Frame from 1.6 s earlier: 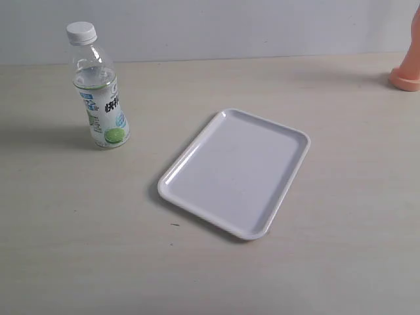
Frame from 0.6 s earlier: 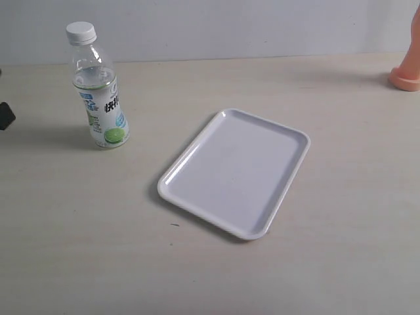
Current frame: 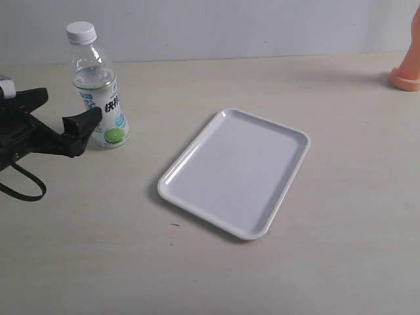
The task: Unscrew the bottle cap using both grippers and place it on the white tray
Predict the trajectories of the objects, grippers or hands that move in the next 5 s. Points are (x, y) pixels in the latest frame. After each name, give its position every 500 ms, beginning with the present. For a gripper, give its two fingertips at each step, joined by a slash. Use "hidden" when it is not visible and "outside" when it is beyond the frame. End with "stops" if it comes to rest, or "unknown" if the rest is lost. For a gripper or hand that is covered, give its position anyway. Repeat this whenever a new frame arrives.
clear plastic bottle with lime label: (100, 95) (100, 95) (100, 95) (100, 95) (101, 95) (110, 98) (120, 102) (123, 104) stops
white bottle cap: (81, 32) (81, 32) (81, 32) (81, 32) (84, 33) (99, 38) (117, 49) (124, 55) stops
robot's left gripper: (47, 93)/(99, 112) (68, 88)/(115, 109) (75, 82)/(120, 101) (81, 80)/(125, 101) (92, 83)/(120, 96) (105, 85)/(130, 104) (114, 87)/(137, 112) (118, 87)/(139, 116) stops
robot's right gripper: outside outside outside outside outside outside outside outside (130, 45)/(171, 41) (100, 42)/(151, 35) (102, 56)/(150, 47)

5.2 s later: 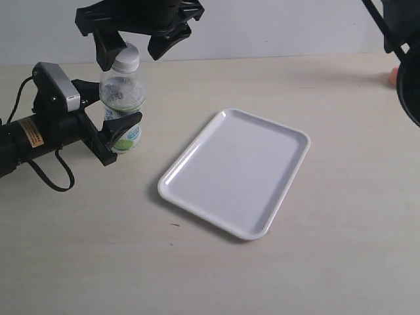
robot's right gripper: (104, 65)/(152, 56) (105, 61)/(145, 54) (109, 65)/(142, 58) (111, 60)/(144, 53) (111, 57)/(145, 50) (110, 55)/(143, 48) (109, 62)/(142, 55) (112, 62)/(141, 56) (115, 66)/(138, 52) (118, 69)/(133, 49) (120, 72)/(130, 49)

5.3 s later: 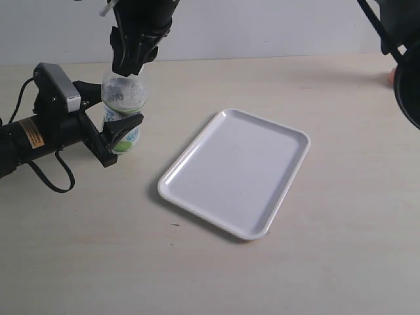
white bottle cap: (129, 62) (128, 61) (127, 59) (129, 57) (129, 58) (128, 58) (127, 59) (126, 60) (121, 60) stops
robot's right gripper: (122, 73)/(128, 49) (124, 74)/(127, 48) (119, 75)/(130, 40) (115, 58)/(153, 41) (110, 61)/(148, 46) (110, 60)/(147, 46) (115, 65)/(142, 56) (119, 70)/(136, 52) (120, 74)/(125, 50) (123, 77)/(122, 51) (128, 80)/(117, 53)

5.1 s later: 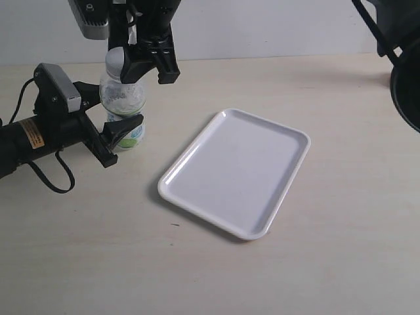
white bottle cap: (120, 62) (121, 63) (121, 60) (120, 56) (121, 53) (122, 50) (120, 42) hidden (253, 78) (249, 104) (244, 147)
robot's right gripper: (129, 81)/(117, 53) (133, 81)/(112, 55) (136, 77)/(109, 53) (133, 71)/(105, 49) (134, 65)/(106, 42) (135, 65)/(106, 42) (132, 63)/(106, 39) (122, 12)/outside (228, 39)/(253, 27) (236, 135)/(257, 125) (229, 155)/(249, 146)

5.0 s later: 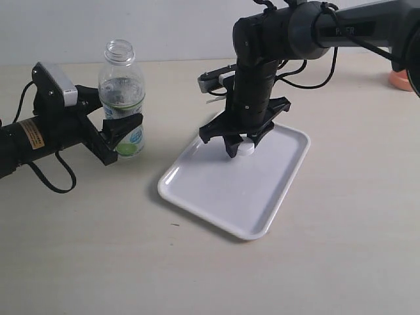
robot's left gripper: (120, 94)/(141, 118) (120, 94)/(141, 118) (120, 94)/(141, 118) (120, 95)/(141, 118) (117, 101)/(143, 121) (110, 107)/(139, 131) (99, 135)/(118, 151) (66, 116)/(66, 116) outside outside outside
robot's right gripper: (229, 155)/(249, 146) (229, 156)/(249, 147) (226, 161)/(252, 149) (231, 140)/(264, 122) (237, 63)/(279, 44) (247, 25)/(292, 3) (285, 6)/outside (419, 31)/(419, 30) outside stops

